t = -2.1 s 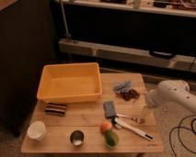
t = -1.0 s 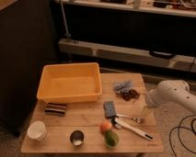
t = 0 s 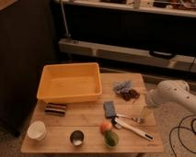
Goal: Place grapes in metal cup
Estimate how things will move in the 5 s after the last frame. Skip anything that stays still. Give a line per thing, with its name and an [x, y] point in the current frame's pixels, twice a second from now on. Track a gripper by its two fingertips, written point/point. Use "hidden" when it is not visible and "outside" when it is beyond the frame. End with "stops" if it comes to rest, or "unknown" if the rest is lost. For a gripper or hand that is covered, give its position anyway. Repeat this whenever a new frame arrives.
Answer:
bunch of dark red grapes: [130, 95] [130, 95] [130, 95] [130, 95] [130, 95] [130, 95] [130, 95] [129, 95] [129, 94] [131, 92] [135, 88]
robot's right gripper: [139, 114]/[139, 94] [138, 108]/[137, 89] [135, 102]/[135, 84] [135, 101]/[135, 84] [133, 100]/[134, 83] [133, 99]/[134, 83] [132, 98]/[134, 82] [131, 99]/[133, 83] [131, 97]/[132, 88] [134, 90]/[134, 88] [138, 81]/[138, 80]

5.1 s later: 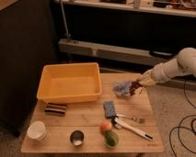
bunch of dark red grapes: [135, 87] [128, 98] [118, 108] [105, 113] [91, 124] [83, 125] [80, 129] [78, 131] [76, 130] [76, 125] [75, 128]
robot's right gripper: [138, 81]/[138, 80] [132, 92]/[131, 90] [120, 105]/[119, 104] [108, 108]/[107, 106] [92, 120]/[91, 119] [84, 122]/[82, 121] [81, 126]/[79, 125] [78, 128]/[76, 127] [75, 126]/[74, 125] [75, 121]/[74, 120] [75, 124]/[74, 123]

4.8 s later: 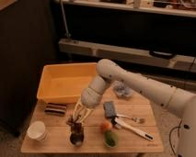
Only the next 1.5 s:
bunch of dark red grapes: [76, 126] [75, 131] [74, 133] [74, 134]
robot's right gripper: [75, 122]/[74, 121] [74, 127]/[73, 126] [73, 129]/[72, 128] [75, 131]/[68, 126]

